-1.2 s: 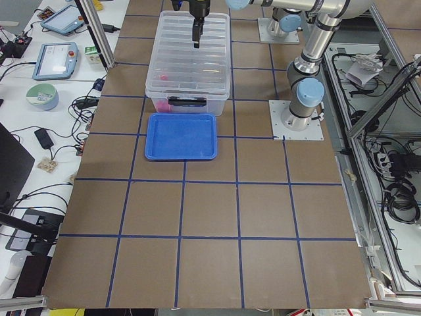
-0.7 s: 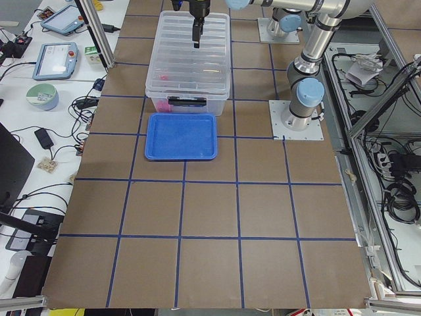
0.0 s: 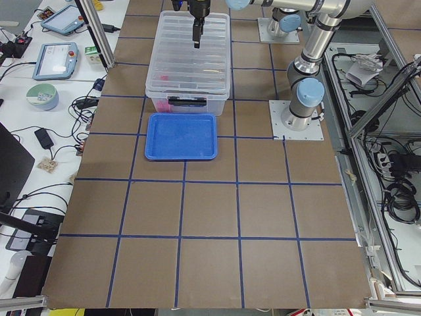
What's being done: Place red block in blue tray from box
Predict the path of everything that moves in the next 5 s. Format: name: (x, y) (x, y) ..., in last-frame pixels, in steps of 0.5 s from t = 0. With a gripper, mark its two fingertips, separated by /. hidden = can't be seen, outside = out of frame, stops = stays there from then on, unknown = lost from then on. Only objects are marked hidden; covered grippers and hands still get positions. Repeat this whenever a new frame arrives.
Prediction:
clear plastic box lid: (191, 50) (192, 45) (192, 40) (193, 34) (193, 30) (194, 26) stops
black robot gripper: (197, 48)/(197, 43) (197, 48)/(197, 44) (197, 48)/(197, 44) (197, 49)/(197, 44) (197, 49)/(197, 44) (197, 49)/(197, 45) (196, 53)/(196, 48) (194, 68)/(194, 63) (194, 80)/(194, 75) (198, 85)/(197, 80) (202, 90)/(201, 85)

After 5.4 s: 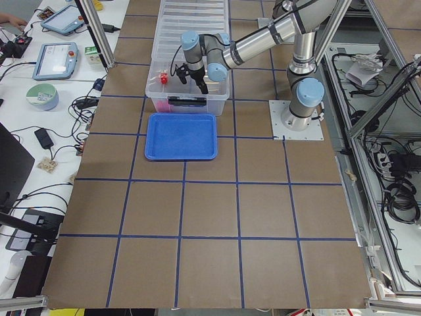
clear plastic box lid: (194, 23) (194, 23) (194, 23) (194, 23) (194, 23) (194, 23) (194, 23) (194, 26) (193, 33) (192, 41) (192, 46)
red block: hidden hidden hidden hidden hidden (181, 97) (185, 121) (188, 136) stops
black robot gripper: (205, 94)/(203, 89) (204, 96)/(202, 91) (203, 97)/(202, 93) (198, 97)/(197, 93) (189, 96)/(189, 92) (184, 103)/(184, 98) (187, 125)/(186, 120) (188, 131)/(187, 126) (187, 108)/(185, 103) (187, 85)/(183, 80) (189, 69)/(186, 64)

